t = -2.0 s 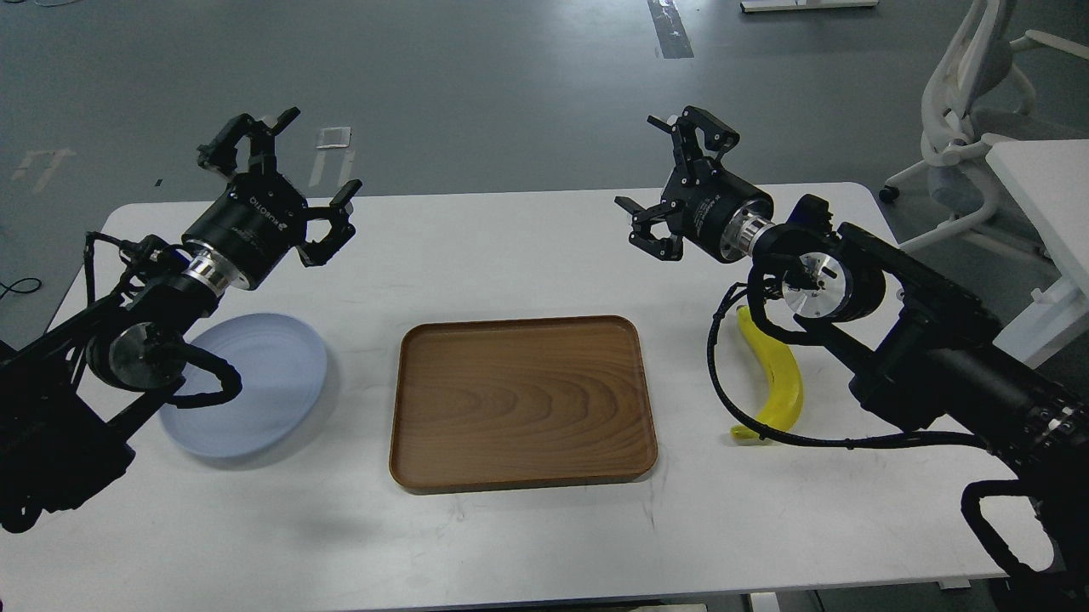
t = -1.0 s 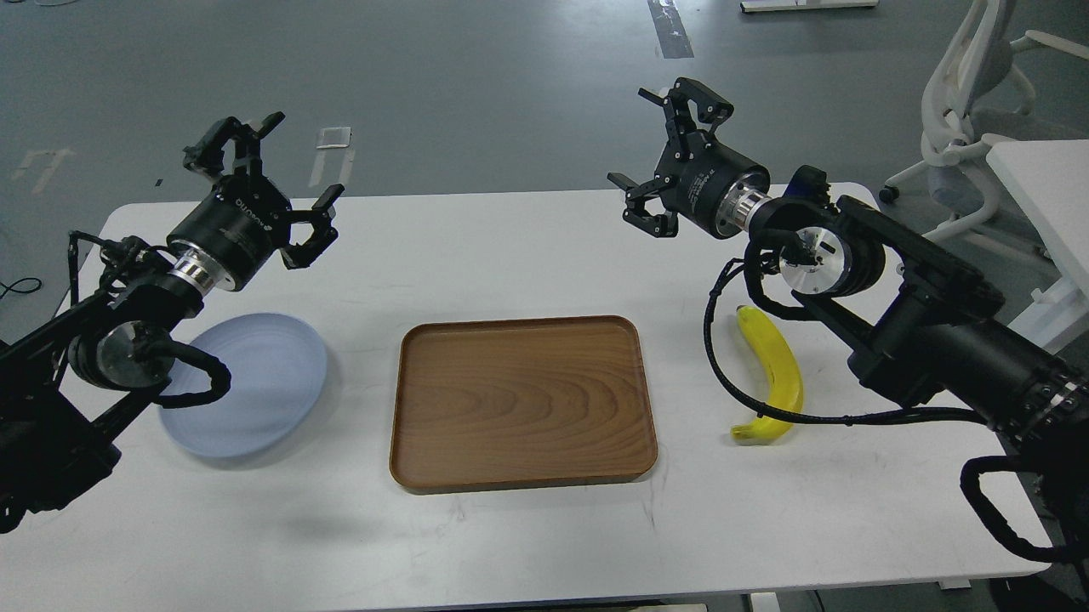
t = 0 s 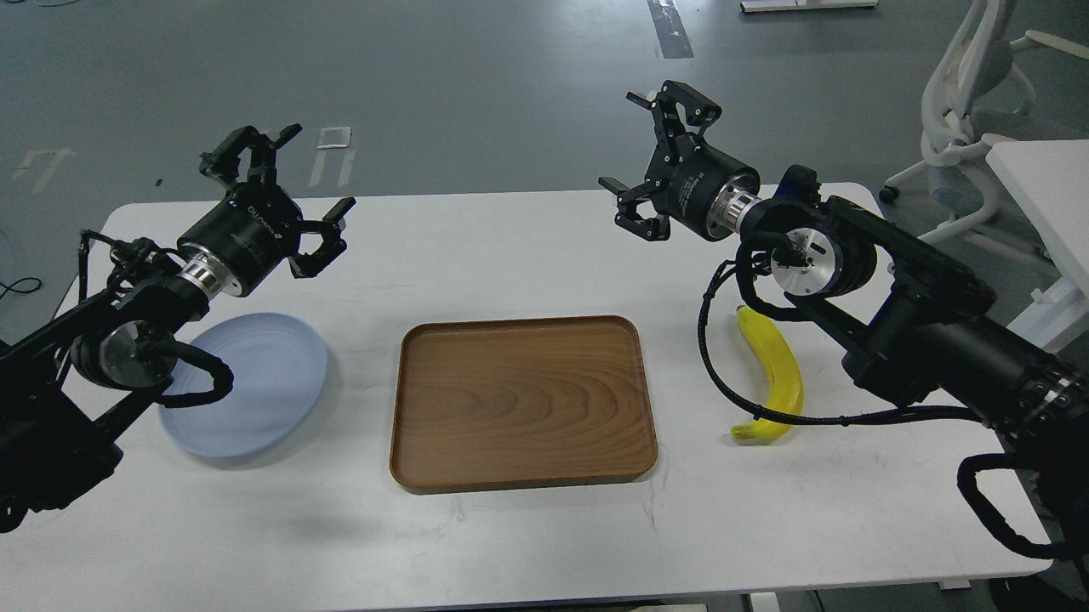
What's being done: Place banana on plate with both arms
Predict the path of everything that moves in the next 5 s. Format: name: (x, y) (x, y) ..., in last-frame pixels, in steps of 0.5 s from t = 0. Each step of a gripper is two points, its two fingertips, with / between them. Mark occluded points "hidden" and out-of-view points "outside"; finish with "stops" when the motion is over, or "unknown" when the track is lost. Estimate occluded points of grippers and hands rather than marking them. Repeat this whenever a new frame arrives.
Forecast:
light blue plate: (243, 386) (243, 386) (243, 386) (243, 386) (243, 386) (243, 386) (243, 386) (243, 386) (244, 386) (254, 368) (266, 348)
robot's left gripper: (287, 121)/(342, 186) (292, 123)/(346, 188) (290, 123)/(343, 186) (320, 99)/(329, 162) (304, 197)/(248, 198) (236, 300)/(173, 293) (196, 359)/(133, 354) (195, 372)/(139, 369) (187, 384)/(148, 383) (167, 381)/(163, 381) (150, 364)/(150, 364)
robot's right gripper: (633, 98)/(605, 175) (628, 104)/(601, 181) (639, 88)/(612, 164) (623, 107)/(601, 182) (629, 105)/(606, 180) (630, 109)/(607, 183) (633, 113)/(610, 187) (633, 129)/(613, 201) stops

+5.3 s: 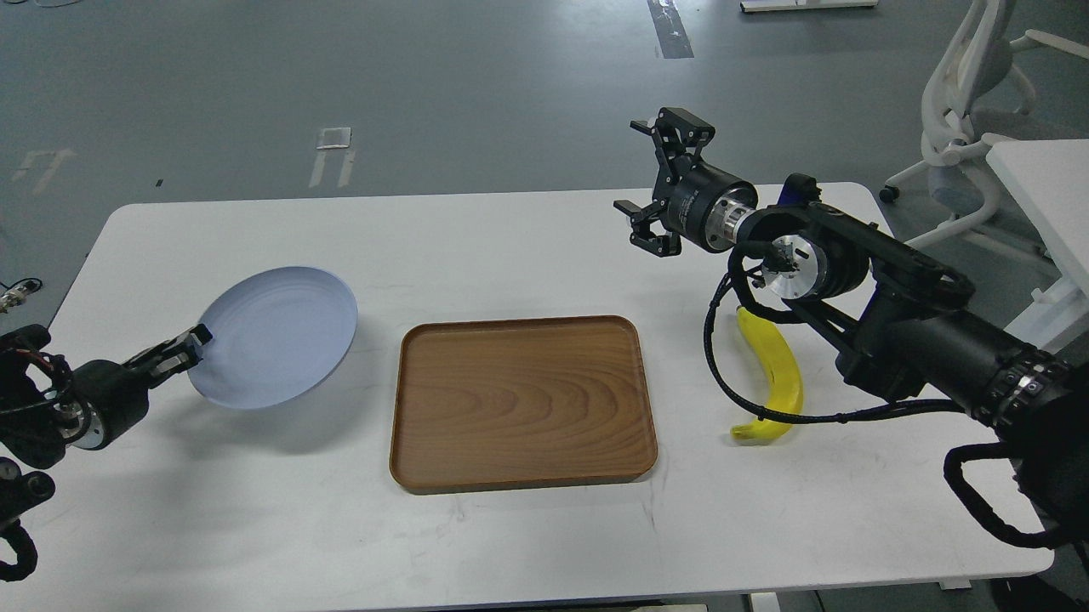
light blue plate: (272, 337) (386, 349) (485, 374) (510, 392) (518, 402) stops
yellow banana: (778, 376) (778, 376) (778, 376) (778, 376) (778, 376) (778, 376) (778, 376) (773, 369) (716, 345) (600, 333) (541, 368)
robot's left gripper: (206, 327)/(206, 327) (351, 300)/(351, 300) (435, 339)/(435, 339) (458, 347)/(458, 347) (482, 310)/(437, 305) (309, 4)/(339, 82) (273, 32)/(310, 105) (260, 26)/(300, 99) (255, 32)/(293, 104) (231, 30)/(270, 102) (195, 21)/(238, 95)
robot's right gripper: (637, 125)/(619, 198) (649, 115)/(630, 189) (662, 113)/(642, 187) (668, 116)/(648, 189) (677, 113)/(657, 186) (728, 177)/(775, 204) (758, 345)/(810, 342) (775, 366)/(783, 365) (737, 309)/(740, 308) (583, 330)/(584, 327) (530, 361)/(535, 348)

